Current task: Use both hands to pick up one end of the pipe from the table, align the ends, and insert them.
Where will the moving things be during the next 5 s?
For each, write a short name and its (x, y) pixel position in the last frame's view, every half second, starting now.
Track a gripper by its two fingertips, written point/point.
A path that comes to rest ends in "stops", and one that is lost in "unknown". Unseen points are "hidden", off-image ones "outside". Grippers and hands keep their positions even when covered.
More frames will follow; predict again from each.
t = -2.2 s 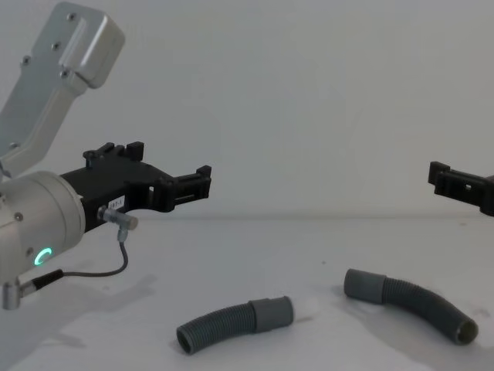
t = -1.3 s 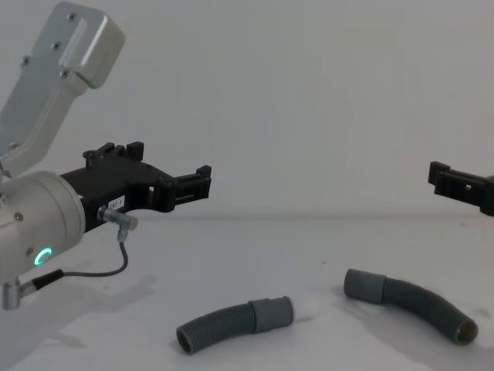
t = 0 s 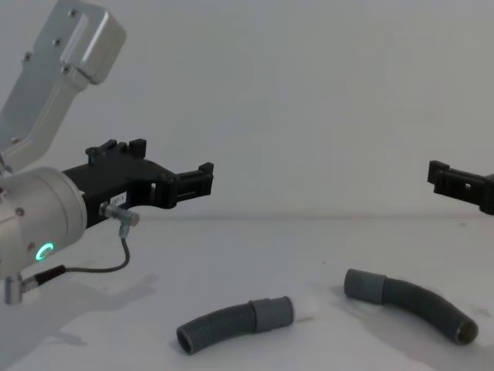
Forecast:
robot's left gripper: (143, 144)/(207, 169) (170, 136)/(230, 163) (187, 154)/(246, 184) (193, 182)/(251, 214) (210, 216)/(263, 252) (205, 243)/(252, 284) (214, 264)/(255, 310) (220, 272)/(257, 321) (222, 276)/(258, 326) (223, 287)/(260, 336) (224, 291)/(261, 340)
robot's right gripper: (432, 170)/outside (421, 174)/(483, 158) (417, 193)/(472, 180) (404, 213)/(456, 204) (400, 237)/(449, 228) (391, 259)/(438, 246) (386, 274)/(432, 260) (392, 288)/(440, 273) (399, 305)/(447, 290) stops

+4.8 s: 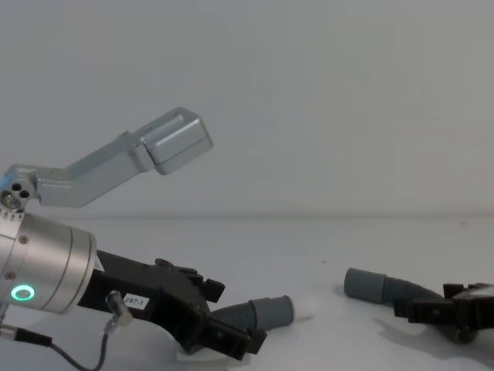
robot's left gripper: (223, 290)/(261, 339) (228, 297)/(258, 335) (235, 307)/(248, 323) (235, 307)/(248, 324) (228, 298)/(258, 336) (222, 307)/(260, 357) (221, 313)/(259, 364) (221, 315)/(258, 366) stops

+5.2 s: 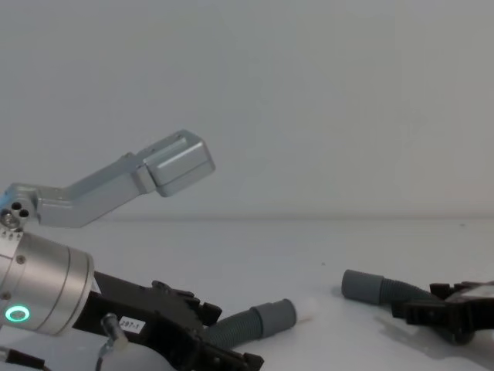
gray corrugated hose with white connector: (249, 325) (249, 325) (249, 325) (249, 325) (249, 325) (250, 327) (251, 329) (253, 332) (253, 333) (257, 285) (262, 225)
gray corrugated hose with socket: (409, 301) (407, 301) (405, 301) (405, 301) (405, 301) (405, 301) (405, 301) (405, 301) (405, 301) (426, 283) (452, 259)
robot's left gripper: (220, 316)/(257, 368) (220, 316)/(257, 368) (224, 320)/(256, 364) (225, 322)/(254, 361) (227, 324)/(251, 358) (228, 327)/(249, 356) (229, 329)/(247, 353) (231, 331)/(244, 350) (231, 332)/(243, 349) (233, 312)/(245, 328) (240, 225)/(251, 240)
robot's right gripper: (393, 308)/(432, 292) (405, 304)/(422, 297) (407, 303)/(420, 298) (407, 303)/(420, 298) (407, 303)/(420, 298) (407, 303)/(420, 298) (407, 303)/(420, 298) (407, 303)/(420, 298) (407, 303)/(420, 298) (414, 296)/(427, 290) (455, 263)/(467, 255)

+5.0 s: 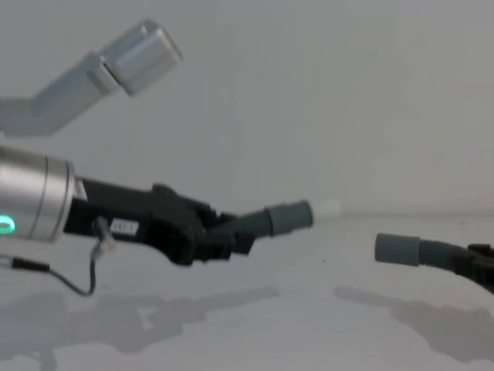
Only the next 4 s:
gray corrugated hose with white connector: (262, 225) (265, 179) (262, 168) (261, 165) stops
gray corrugated hose with socket: (452, 259) (473, 254) (479, 225) (471, 203) (460, 177) (452, 160) (447, 153) stops
robot's left gripper: (240, 225)/(251, 240) (244, 176)/(251, 194) (243, 163)/(247, 182) (241, 160)/(245, 179) stops
robot's right gripper: (455, 263)/(467, 255) (481, 257)/(492, 246) (486, 229)/outside (478, 206)/(488, 194) (467, 181)/(478, 168) (460, 163)/(470, 150) (455, 157)/(464, 143) stops

